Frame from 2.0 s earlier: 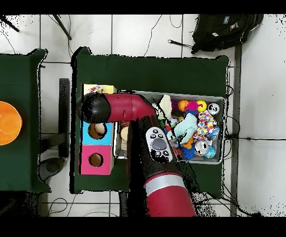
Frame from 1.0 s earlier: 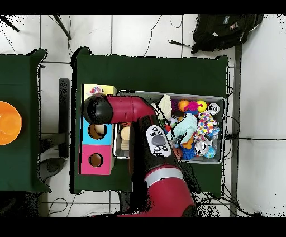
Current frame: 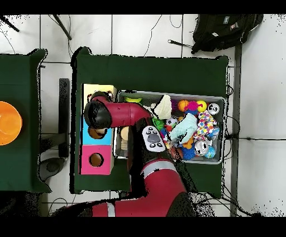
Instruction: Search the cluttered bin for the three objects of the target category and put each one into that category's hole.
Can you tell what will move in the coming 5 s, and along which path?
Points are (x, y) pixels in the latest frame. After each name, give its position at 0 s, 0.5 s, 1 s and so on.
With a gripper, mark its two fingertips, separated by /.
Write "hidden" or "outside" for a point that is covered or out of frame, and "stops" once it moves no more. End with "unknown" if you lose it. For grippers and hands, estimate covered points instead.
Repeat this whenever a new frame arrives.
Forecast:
gripper: (101, 92)/(101, 92) (102, 91)/(102, 91) (100, 92)/(102, 91) (100, 94)/(103, 94) (99, 97)/(103, 96) (98, 98)/(103, 96) (99, 91)/(109, 89) (104, 87)/(107, 86) (105, 84)/(105, 84) (102, 81)/(102, 81) (90, 82)/(90, 82)

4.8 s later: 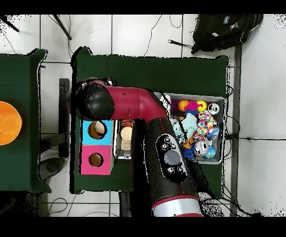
gripper: (98, 82)/(98, 82) (86, 83)/(86, 83) (88, 80)/(88, 80) (98, 73)/(98, 73) (103, 69)/(103, 69) (103, 67)/(103, 67) (105, 67)/(105, 67) (114, 67)/(116, 67) (110, 71)/(121, 71) (105, 74)/(115, 74) (103, 72)/(114, 71)

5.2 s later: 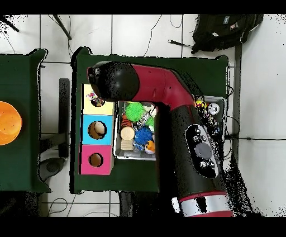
gripper: (103, 72)/(114, 71) (104, 67)/(116, 66) (111, 49)/(124, 49) (127, 45)/(140, 45) (151, 48)/(163, 49) (164, 41)/(177, 41) (171, 33)/(184, 34) (180, 36)/(193, 36) (194, 36)/(206, 36) (204, 38)/(216, 39) (202, 39)/(213, 39)

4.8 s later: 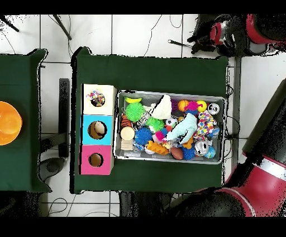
gripper: (205, 40)/(216, 40) (196, 37)/(207, 37) (184, 42)/(195, 41) (183, 44)/(194, 43) (186, 45)/(198, 44) (196, 38)/(209, 36) (195, 35)/(209, 31) (188, 36)/(201, 32) (186, 46)/(198, 44) (188, 53)/(199, 51) (187, 56)/(198, 55)

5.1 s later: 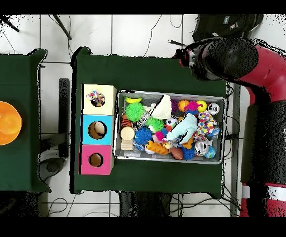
gripper: (186, 58)/(197, 56) (187, 60)/(197, 59) (195, 61)/(205, 60) (210, 69)/(221, 69) (209, 78)/(220, 78) (201, 87)/(212, 86) (199, 90)/(209, 89) (195, 94)/(205, 93) (193, 97)/(202, 96) (196, 97)/(204, 97) (204, 97)/(212, 97)

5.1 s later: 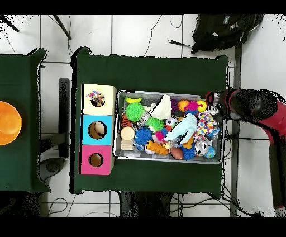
gripper: (204, 97)/(212, 97) (218, 106)/(226, 107) (220, 118)/(228, 119) (210, 127)/(218, 127) (202, 130)/(210, 130) (196, 132)/(204, 132) (191, 134)/(198, 134) (189, 132)/(195, 132) (192, 129)/(199, 129) (197, 127)/(204, 127) (203, 123)/(211, 124)

